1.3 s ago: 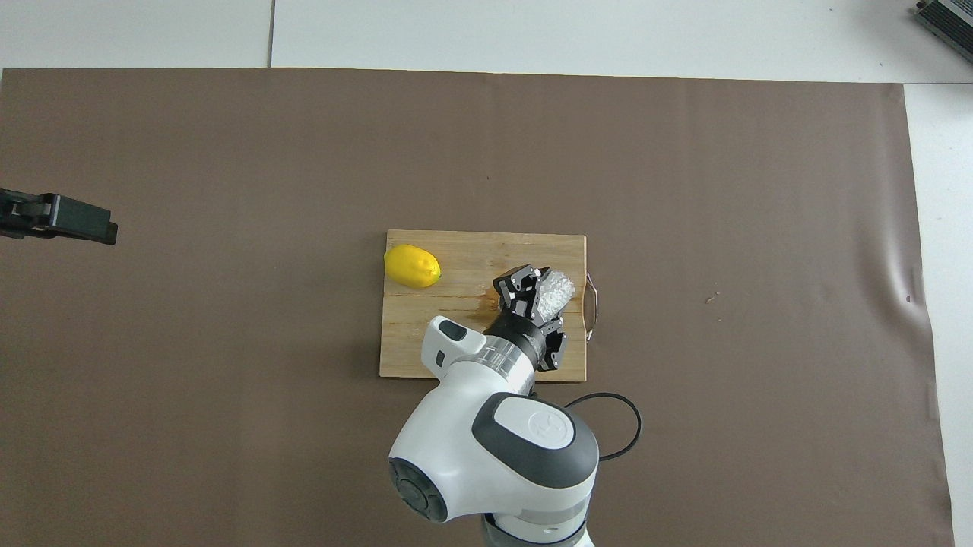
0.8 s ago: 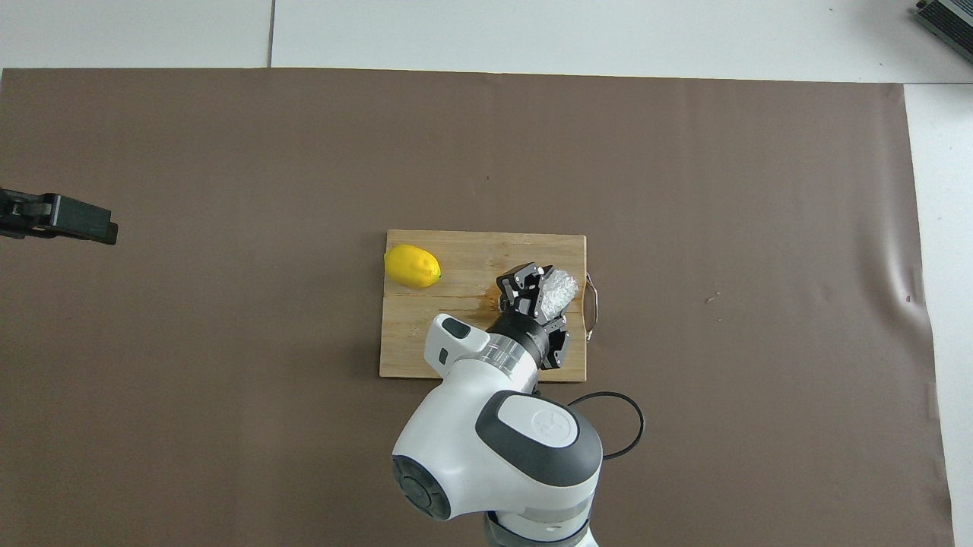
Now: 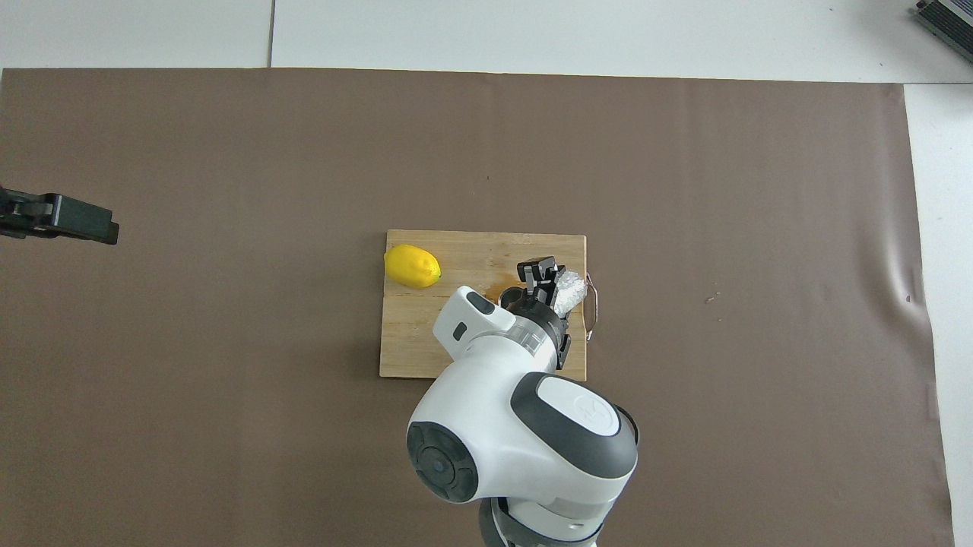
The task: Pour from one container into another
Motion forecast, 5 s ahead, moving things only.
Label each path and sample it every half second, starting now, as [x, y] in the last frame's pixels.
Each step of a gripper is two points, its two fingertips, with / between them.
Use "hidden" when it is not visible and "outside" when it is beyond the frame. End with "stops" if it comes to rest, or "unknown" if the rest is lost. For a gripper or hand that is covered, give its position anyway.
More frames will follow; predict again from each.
small clear textured glass: [566, 292] hidden hidden [657, 278] [683, 295] [693, 305] stops
robot's right gripper: [568, 264]/[574, 295] [585, 261]/[586, 294] [635, 255]/[634, 287] [668, 260]/[667, 290] [687, 281]/[689, 310] [691, 292]/[693, 321] [691, 294]/[692, 322] [689, 295]/[690, 322] [688, 295]/[690, 323] [689, 285]/[692, 333] [701, 278]/[704, 331]

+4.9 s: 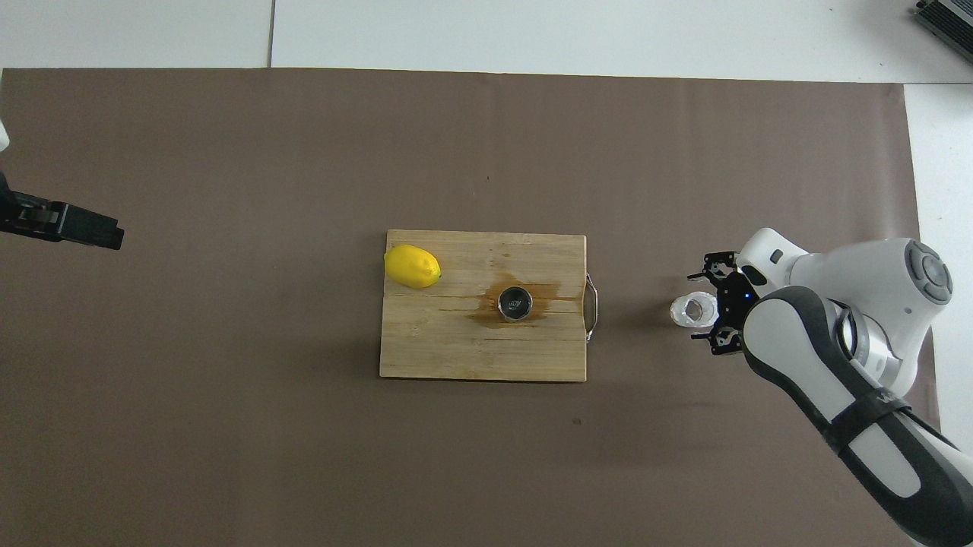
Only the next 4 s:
robot's right gripper: [695, 279]/[698, 331] [734, 259]/[733, 316] [776, 247]/[755, 304] [787, 229]/[737, 277] [823, 230]/[750, 253] [844, 256]/[764, 256] [874, 268]/[794, 263] [872, 281]/[792, 277] [872, 281]/[792, 277]

